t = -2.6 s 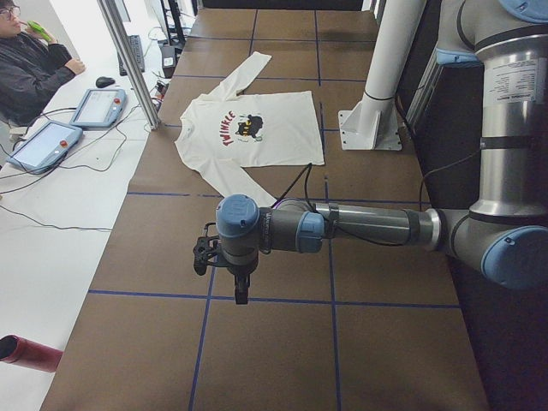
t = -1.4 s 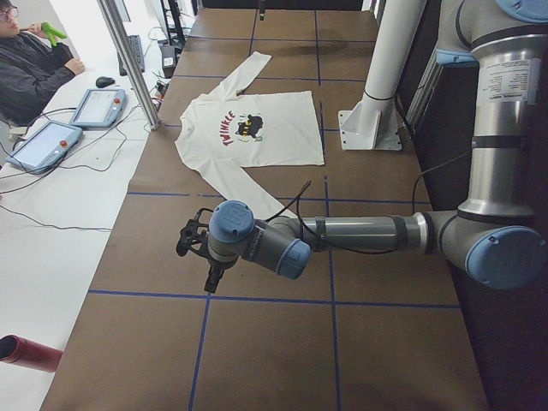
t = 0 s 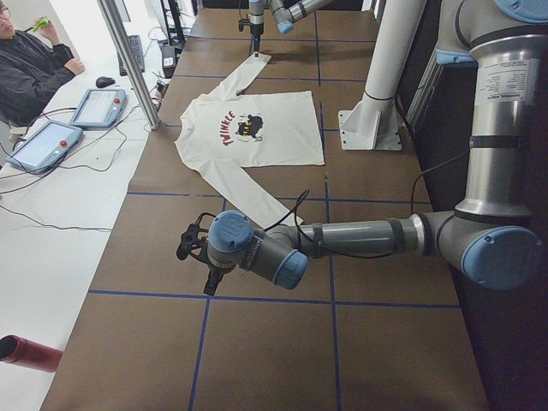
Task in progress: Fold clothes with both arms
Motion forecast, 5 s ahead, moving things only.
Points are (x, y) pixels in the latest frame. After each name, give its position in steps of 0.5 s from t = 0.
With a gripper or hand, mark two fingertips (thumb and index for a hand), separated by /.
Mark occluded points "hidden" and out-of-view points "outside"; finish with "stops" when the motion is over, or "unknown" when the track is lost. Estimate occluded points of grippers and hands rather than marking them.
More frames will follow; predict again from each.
green-handled reacher tool: (36, 27) (38, 28) (40, 29) (41, 29) (42, 25) (43, 22) (47, 24) (50, 26) (45, 28) (44, 27) (48, 25)
robot's right gripper: (257, 58)/(258, 50) (260, 59)/(261, 52) (262, 60)/(263, 53) (263, 60)/(263, 54) (263, 58)/(263, 57) (262, 57)/(262, 57) (250, 58)/(250, 58) (222, 63)/(222, 63) (222, 90)/(222, 90) (242, 126)/(241, 125) (248, 134)/(248, 133)

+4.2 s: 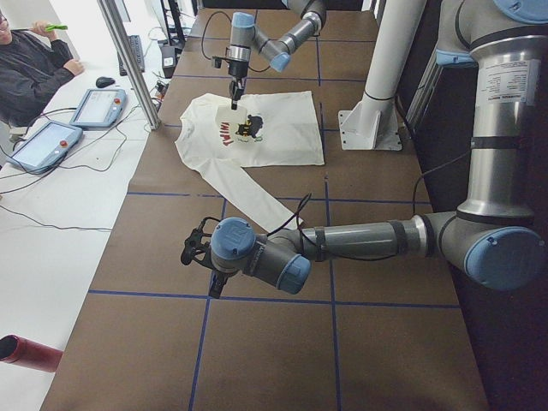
green-handled reacher tool: (41, 28) (46, 26) (49, 25) (47, 25) (45, 25) (43, 25) (48, 24) stops
robot's left gripper: (218, 288)/(229, 258) (218, 289)/(229, 260) (218, 289)/(229, 260) (216, 288)/(228, 259) (215, 284)/(225, 255) (226, 243)/(229, 218) (264, 226)/(259, 205) (287, 232)/(278, 212) (288, 238)/(279, 219) (289, 239)/(281, 220) (289, 237)/(282, 222)
robot's right gripper: (233, 109)/(233, 109) (245, 130)/(245, 130) (250, 136)/(250, 136) (259, 143)/(257, 142) (259, 139)/(255, 134) (241, 107)/(242, 97) (238, 73)/(238, 64) (240, 64)/(239, 55) stops

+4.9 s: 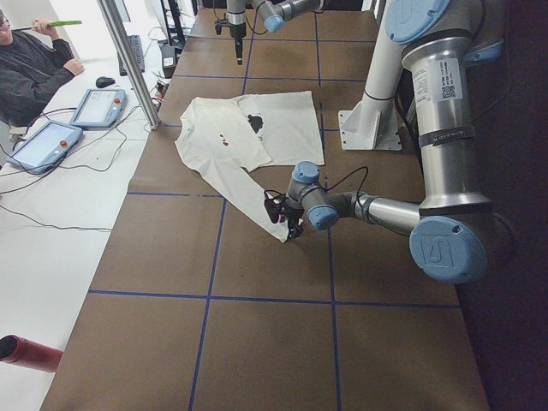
cream long-sleeved shirt: (245, 143) (245, 143) (245, 143) (245, 142) (245, 139) (245, 136) (245, 133) stops
green-handled reacher tool: (50, 25) (50, 25) (50, 26) (51, 25) (52, 25) (52, 22) (49, 14) (46, 6) (45, 5) (46, 6) (49, 8)
hand on the left: (44, 27)/(33, 23) (44, 26)/(34, 23) (45, 26)/(35, 22) (46, 25)/(37, 21) (47, 24)/(39, 20) (47, 23)/(42, 17) (48, 20)/(45, 14) (48, 17)/(49, 10) (48, 17)/(50, 9) (49, 17)/(53, 9) (51, 18)/(57, 10)
robot's left gripper: (290, 238)/(282, 222) (288, 233)/(285, 225) (289, 232)/(285, 223) (288, 223)/(288, 222) (280, 199)/(280, 199) (234, 158)/(234, 158) (224, 93)/(224, 92) (235, 77)/(235, 77) (244, 82)/(243, 80) (248, 92)/(245, 78) (248, 117)/(247, 101)
robot's right gripper: (241, 65)/(241, 57) (241, 65)/(240, 57) (241, 65)/(241, 57) (241, 65)/(240, 56) (247, 61)/(246, 53) (261, 51)/(261, 43) (264, 50)/(264, 42) (264, 51)/(264, 42) (263, 52)/(264, 43) (262, 53)/(262, 45) (270, 74)/(271, 66)

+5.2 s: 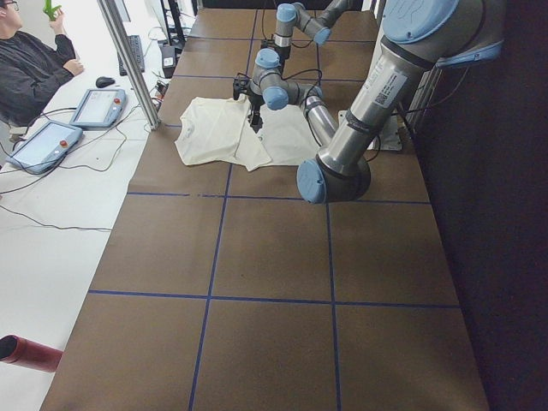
hand on the left: (52, 19)/(59, 10) (49, 19)/(55, 9) (45, 19)/(51, 9) stops
robot's left gripper: (251, 125)/(252, 109) (258, 127)/(260, 111) (259, 128)/(261, 111) (259, 127)/(261, 110) (258, 128)/(260, 111) (258, 129)/(260, 112) (274, 141)/(272, 124) (307, 157)/(302, 143) (323, 169)/(317, 156) stops
robot's right gripper: (277, 83)/(279, 75) (302, 98)/(304, 89) (307, 100)/(309, 90) (308, 99)/(310, 89) (309, 98)/(310, 93) (309, 94)/(309, 94) (308, 92)/(308, 91) (305, 90)/(305, 90) stops

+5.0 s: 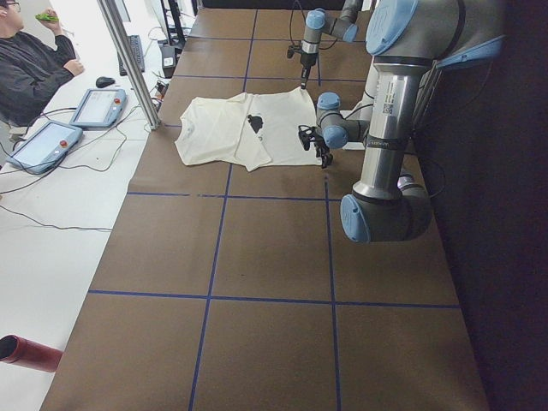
cream long-sleeved shirt: (247, 130) (247, 130) (247, 129) (248, 129) (254, 127) (267, 125) (271, 124) (266, 126) (262, 128) (256, 129) (250, 131)
robot's left gripper: (324, 168)/(319, 157) (322, 167)/(318, 159) (321, 166)/(318, 160) (319, 162)/(319, 162) (321, 153)/(321, 153) (332, 139)/(332, 139) (348, 130)/(348, 129) (332, 130)/(332, 129) (293, 133)/(293, 133) (238, 148)/(238, 148) (219, 167)/(219, 166)
robot's right gripper: (303, 90)/(303, 89) (303, 89)/(303, 88) (302, 87)/(302, 87) (302, 87)/(302, 87) (305, 84)/(305, 84) (319, 71)/(319, 71) (335, 65)/(335, 65) (317, 70)/(317, 70) (277, 75)/(277, 74) (240, 78)/(240, 78) (228, 82)/(228, 82)

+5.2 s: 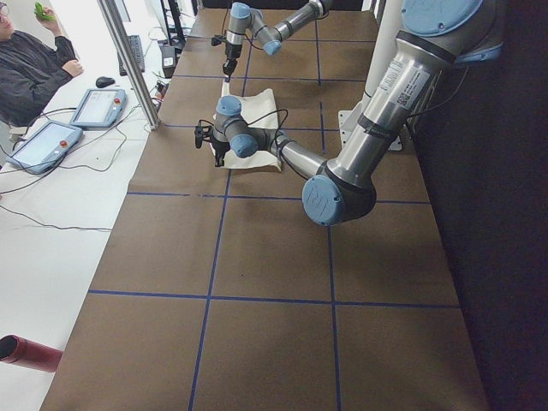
cream long-sleeved shirt: (248, 131) (248, 132) (247, 133) (247, 134) (247, 134) (247, 134) (249, 131) (255, 125) (274, 112) (279, 112) (284, 112)
robot's left gripper: (218, 166)/(218, 166) (218, 160)/(218, 159) (220, 162)/(219, 154) (221, 162)/(219, 145) (222, 155)/(220, 137) (222, 155)/(220, 137) (222, 155)/(220, 137) (222, 155)/(220, 137) (223, 155)/(220, 137) (227, 151)/(225, 133) (265, 140)/(259, 124)
robot's right gripper: (227, 83)/(228, 83) (227, 84)/(227, 84) (228, 87)/(230, 85) (243, 86)/(248, 82) (267, 89)/(270, 84) (263, 97)/(266, 92) (264, 95)/(265, 94) (283, 88)/(283, 88) (319, 88)/(319, 88) (337, 89)/(337, 89) (317, 84)/(315, 82)

